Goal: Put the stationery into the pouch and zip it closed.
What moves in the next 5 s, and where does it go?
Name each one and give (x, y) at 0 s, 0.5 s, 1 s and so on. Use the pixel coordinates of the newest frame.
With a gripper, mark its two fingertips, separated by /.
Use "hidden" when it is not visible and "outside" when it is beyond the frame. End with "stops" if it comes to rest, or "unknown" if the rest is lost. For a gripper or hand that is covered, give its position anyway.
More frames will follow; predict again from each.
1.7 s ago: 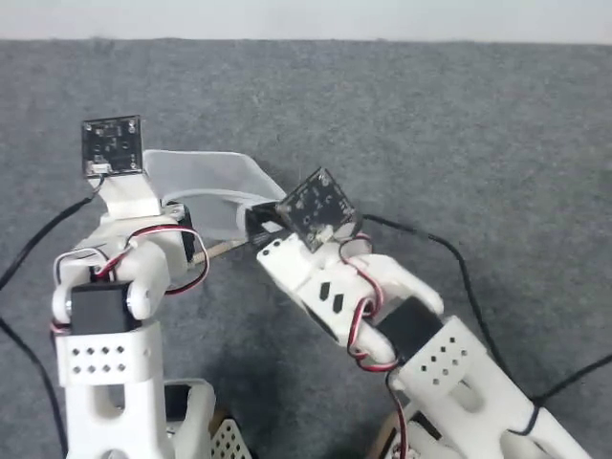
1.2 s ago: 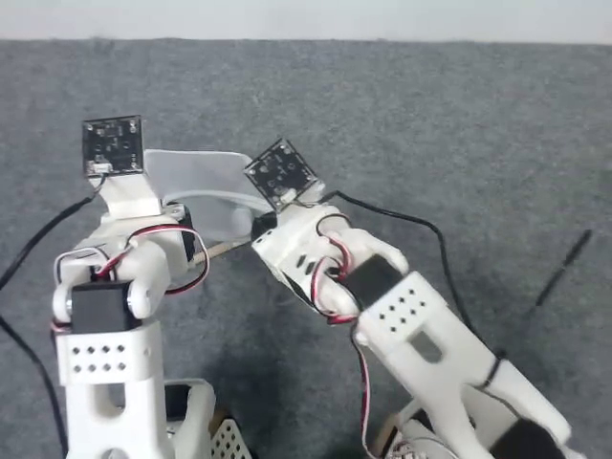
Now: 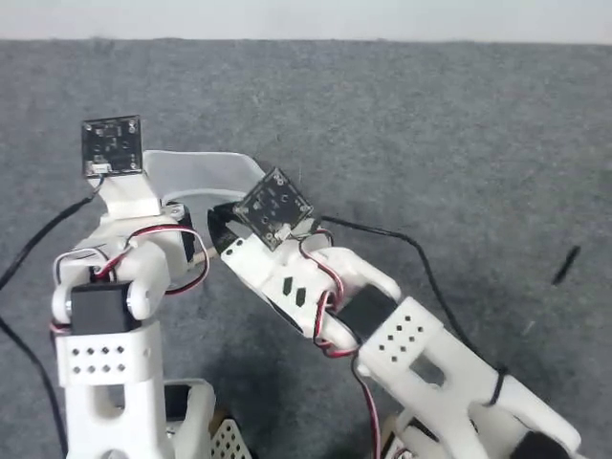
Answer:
translucent mesh zipper pouch: (210, 194) (210, 194) (210, 194) (210, 194) (210, 194) (210, 194) (212, 194) (203, 196) (165, 199) (156, 200) (151, 200)
green and white glue stick: hidden hidden hidden hidden hidden (205, 204) hidden hidden (141, 203) (141, 203) (135, 204)
left gripper: (156, 204)/(165, 204) (156, 204)/(165, 204) (156, 204)/(165, 204) (157, 206)/(166, 206) (157, 206)/(166, 206) (157, 206)/(166, 206) (158, 206)/(168, 206) (139, 207)/(148, 205) (99, 214)/(107, 209) (90, 216)/(98, 210) (84, 218)/(93, 212)
right gripper: (208, 210)/(216, 206) (230, 208)/(238, 204) (251, 207)/(259, 202) (262, 232)/(270, 225) (234, 235)/(242, 228) (208, 217)/(217, 211) (205, 220)/(214, 213) (234, 231)/(244, 222) (249, 232)/(266, 219) (265, 230)/(288, 217) (266, 229)/(294, 218)

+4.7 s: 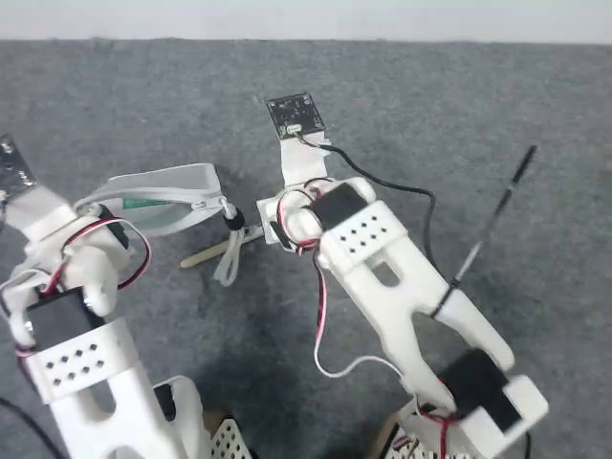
beige pen: (239, 240) (239, 240) (239, 240) (238, 241) (237, 241) (237, 240) (237, 239) (253, 249) (279, 265) (305, 281) (329, 275)
right gripper: (273, 229)/(297, 216) (261, 229)/(292, 220) (250, 232)/(278, 221) (247, 229)/(274, 222) (244, 228)/(270, 228) (240, 222)/(264, 234) (249, 220)/(266, 230) (261, 227)/(275, 235) (279, 240)/(293, 243) (297, 252)/(310, 251) (314, 245)/(326, 240)

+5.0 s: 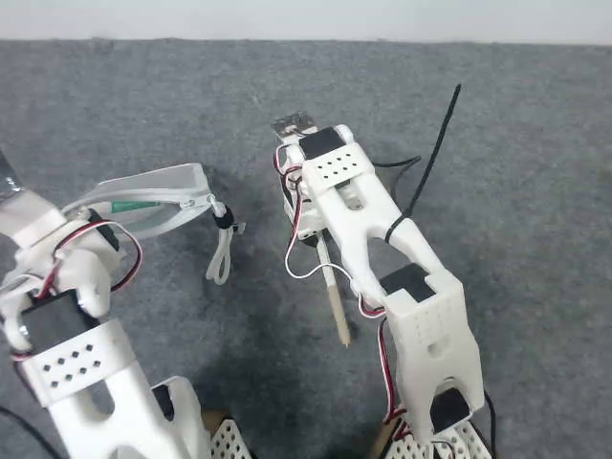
translucent mesh zipper pouch: (146, 200) (146, 200) (146, 200) (146, 200) (149, 199) (188, 191) (241, 206) (256, 202) (256, 199) stops
beige pen: (329, 275) (331, 275) (329, 277) (312, 281) (304, 272) (311, 264) (321, 253) (349, 202) (284, 142) (254, 186) (259, 200)
green and white glue stick: (129, 205) (129, 205) (129, 205) (129, 205) (133, 203) (171, 192) (226, 198) (256, 206) stops
left gripper: (80, 219)/(89, 213) (80, 219)/(89, 213) (80, 219)/(89, 213) (80, 219)/(89, 213) (86, 216)/(95, 210) (126, 202)/(136, 199) (172, 187)/(182, 187) (196, 179)/(206, 180) stops
right gripper: (314, 245)/(326, 240) (312, 240)/(334, 235) (316, 262)/(336, 256) (299, 265)/(314, 260) (291, 254)/(306, 250) (299, 241)/(315, 236) (311, 202)/(326, 196) (346, 164)/(379, 159) (278, 104)/(306, 102) (240, 176)/(264, 163) (254, 190)/(271, 179)

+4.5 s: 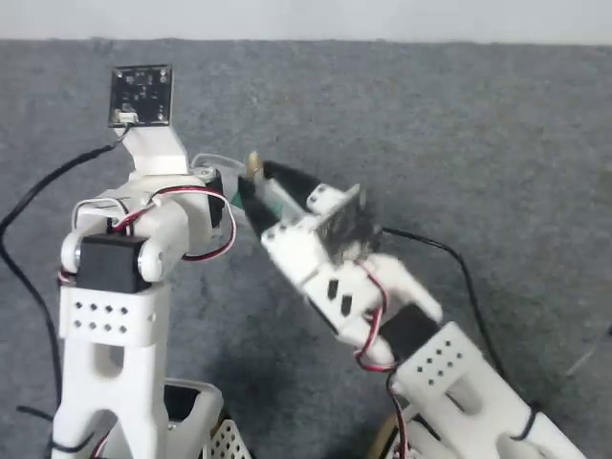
translucent mesh zipper pouch: (256, 199) (252, 199) (248, 198) (246, 198) (247, 197) (249, 196) (249, 196) (249, 196) (249, 197) (266, 203) (294, 214)
beige pen: (254, 186) (259, 200) (263, 214) (262, 220) hidden hidden hidden hidden hidden hidden (302, 236)
left gripper: (198, 176)/(208, 177) (194, 176)/(203, 176) (189, 175)/(199, 176) (187, 175)/(196, 176) (187, 175)/(197, 176) (188, 175)/(198, 176) (188, 175)/(198, 176) (188, 175)/(198, 176) (188, 175)/(198, 176) (223, 177)/(233, 179) (282, 180)/(291, 184)
right gripper: (240, 176)/(264, 163) (254, 190)/(271, 179) (267, 204)/(277, 195) (271, 208)/(278, 202) (283, 216)/(303, 199) (301, 240)/(337, 212) (312, 256)/(346, 233) (313, 243)/(339, 229) (313, 240)/(335, 229) (314, 270)/(331, 256) (316, 322)/(328, 303)

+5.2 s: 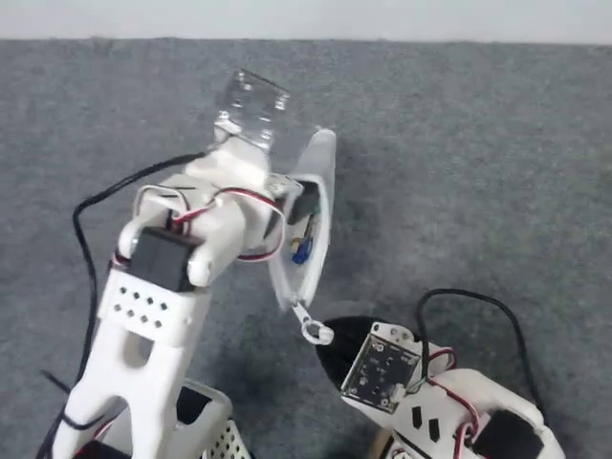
translucent mesh zipper pouch: (305, 218) (361, 243) (410, 261) (427, 251) (426, 239) (425, 226) (425, 220) (426, 216) (425, 216) (421, 219) (425, 240)
beige pen: (302, 236) hidden hidden hidden hidden hidden hidden hidden hidden hidden (405, 245)
left gripper: (305, 182)/(315, 186) (325, 206)/(344, 219) (343, 233)/(366, 260) (354, 262)/(362, 312) (366, 258)/(373, 290) (378, 254)/(384, 267) (381, 251)/(387, 261) (383, 247)/(389, 259) (381, 246)/(386, 260) (371, 251)/(377, 264) (334, 251)/(339, 259)
right gripper: (317, 343)/(327, 321) (335, 329)/(350, 312) (358, 313)/(378, 301) (391, 293)/(413, 284) (398, 284)/(419, 275) (404, 274)/(424, 267) (413, 244)/(433, 238) (430, 213)/(450, 209) (462, 193)/(481, 190) (499, 175)/(518, 175) (524, 174)/(545, 180)

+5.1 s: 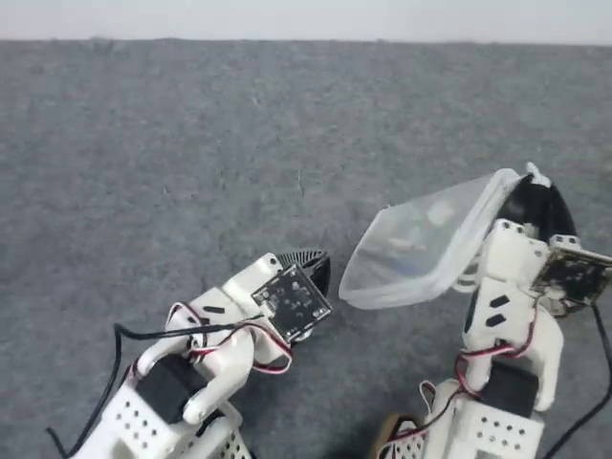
translucent mesh zipper pouch: (426, 245) (388, 254) (352, 264) stops
beige pen: (405, 245) (369, 244) (334, 245) stops
green and white glue stick: (427, 224) (392, 230) (356, 241) stops
left gripper: (325, 251)/(330, 258) (244, 224)/(272, 225) (171, 204)/(216, 199) (172, 229)/(212, 224) (169, 283)/(204, 279) (127, 313)/(150, 300) (174, 303)/(195, 294) (197, 299)/(220, 292) stops
right gripper: (529, 175)/(550, 182) (492, 229)/(512, 230) (449, 290)/(469, 282) (445, 305)/(470, 300) (444, 308)/(469, 306) stops

